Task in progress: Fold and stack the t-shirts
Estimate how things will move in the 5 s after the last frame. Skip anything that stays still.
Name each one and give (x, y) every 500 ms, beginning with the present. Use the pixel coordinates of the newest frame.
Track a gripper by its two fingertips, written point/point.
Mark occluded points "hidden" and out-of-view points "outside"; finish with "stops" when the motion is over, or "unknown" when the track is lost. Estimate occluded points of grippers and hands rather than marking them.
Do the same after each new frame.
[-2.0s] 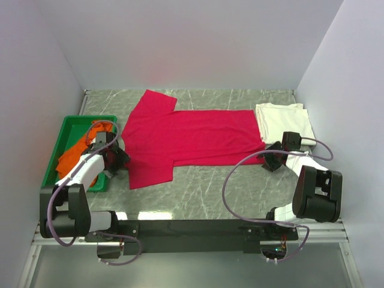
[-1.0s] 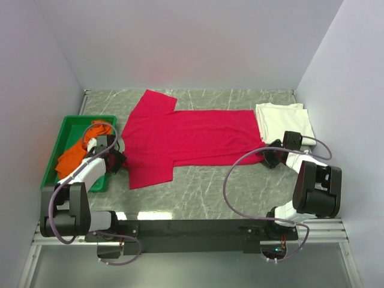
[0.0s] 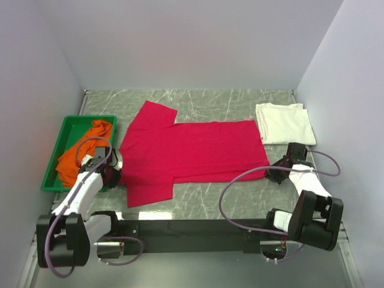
robot's left gripper: (117, 182)/(117, 180) (103, 177)/(115, 159) (96, 160)/(112, 146) (90, 159)/(107, 145) (90, 159)/(107, 145) (90, 159)/(106, 145) (91, 159)/(107, 145) (110, 160)/(112, 157) (117, 175)/(117, 175) (119, 179)/(119, 179) (119, 178)/(119, 178)
robot's right gripper: (265, 174)/(266, 176) (242, 159)/(250, 164) (170, 180)/(175, 174) (154, 203)/(156, 194) (153, 202)/(153, 198) (152, 198)/(152, 198) (152, 170)/(152, 170) (159, 158)/(159, 158) (157, 157)/(157, 157) (159, 152)/(159, 152) (165, 147)/(165, 147)

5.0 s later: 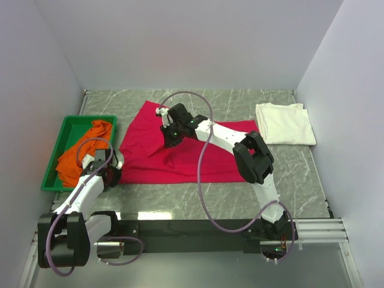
robot's left gripper: (119, 178)/(119, 178) (119, 178)/(119, 178) (119, 178)/(119, 178) (119, 178)/(119, 178) (119, 179)/(119, 179) (129, 165)/(137, 151) (141, 149)/(148, 138) (145, 147)/(150, 138) (146, 135)/(152, 126) (154, 125)/(161, 120) (186, 168)/(189, 168)
robot's right gripper: (165, 147)/(165, 147) (165, 143)/(165, 143) (166, 138)/(166, 138) (164, 134)/(169, 128) (161, 142)/(166, 137) (178, 144)/(187, 139) (203, 151)/(214, 148) (212, 149)/(223, 147) (211, 152)/(221, 149) (211, 167)/(214, 167) (214, 173)/(216, 173)

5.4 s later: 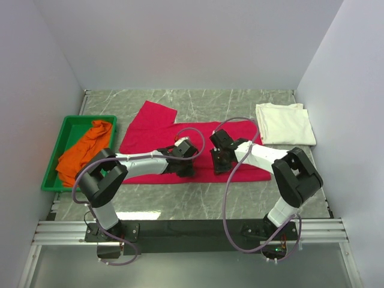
red t-shirt: (188, 149) (188, 149) (188, 149) (188, 149) (188, 149) (188, 149) (189, 150) (190, 154) (191, 158) (192, 161) (191, 162)
robot's left gripper: (191, 175)/(194, 175) (193, 176)/(195, 175) (193, 177)/(196, 177) (176, 150)/(180, 148) (170, 149)/(172, 148) (164, 144)/(167, 143) (154, 133)/(167, 125) (132, 171)/(148, 161) (132, 181)/(143, 172) (125, 185)/(140, 172) (123, 144)/(136, 140)
robot's right gripper: (215, 173)/(217, 173) (221, 154)/(223, 154) (234, 147)/(238, 148) (249, 166)/(255, 169) (253, 169)/(258, 174) (257, 168)/(260, 174) (254, 167)/(260, 172) (229, 165)/(236, 166) (227, 177)/(235, 178) (232, 174)/(240, 174) (244, 131)/(249, 132)

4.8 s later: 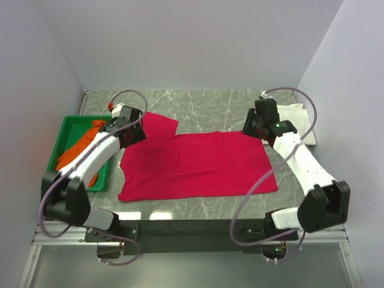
robot's left gripper: (122, 144)/(138, 138) (127, 135)/(136, 133) (128, 140)/(137, 138) (133, 137)/(136, 137) (134, 137)/(134, 137) (133, 137)/(134, 137) (132, 136)/(132, 136) (132, 135)/(132, 135) (130, 129)/(131, 129) (129, 134)/(129, 134) (127, 137)/(127, 137)
robot's right gripper: (243, 131)/(249, 132) (246, 128)/(251, 129) (246, 125)/(251, 126) (250, 128)/(255, 129) (252, 128)/(256, 129) (252, 129)/(254, 129) (259, 126)/(259, 126) (256, 125)/(256, 125) (258, 119)/(258, 119) (259, 123)/(259, 123) (262, 126)/(262, 126)

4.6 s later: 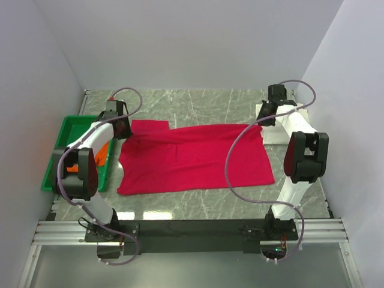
red t-shirt: (192, 158) (192, 161) (193, 164) stops
robot's left gripper: (128, 136)/(129, 136) (127, 139)/(127, 139) (126, 148)/(127, 148) (126, 154)/(126, 154) (127, 160)/(128, 160) (121, 157)/(133, 151) (124, 136)/(137, 130) (129, 140)/(141, 136) (132, 138)/(140, 136) (139, 136)/(139, 136) (138, 140)/(138, 140)
robot's right gripper: (260, 124)/(260, 124) (263, 130)/(263, 130) (263, 135)/(263, 135) (264, 142)/(264, 142) (264, 147)/(264, 147) (259, 141)/(267, 146) (219, 128)/(227, 130) (181, 132)/(188, 134) (166, 138)/(172, 140) (166, 140)/(166, 140) (166, 139)/(166, 139)

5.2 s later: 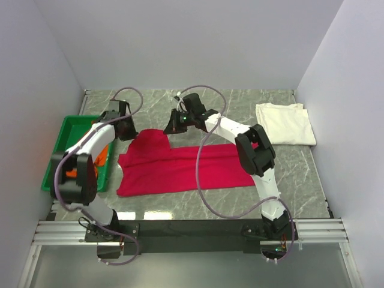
robot's left gripper: (136, 137)/(136, 137) (139, 156)/(139, 156) (142, 175)/(142, 175) (141, 180)/(141, 180) (137, 184)/(137, 184) (134, 180)/(134, 180) (134, 177)/(134, 177) (126, 181)/(135, 172) (135, 159)/(138, 156) (134, 154)/(135, 153) (133, 151)/(135, 149)
robot's right gripper: (163, 134)/(163, 134) (164, 157)/(164, 157) (168, 165)/(168, 165) (174, 177)/(174, 177) (175, 176)/(175, 176) (172, 171)/(172, 171) (173, 170)/(173, 170) (174, 168)/(180, 165) (186, 154)/(193, 152) (183, 154)/(189, 153) (184, 159)/(188, 158)

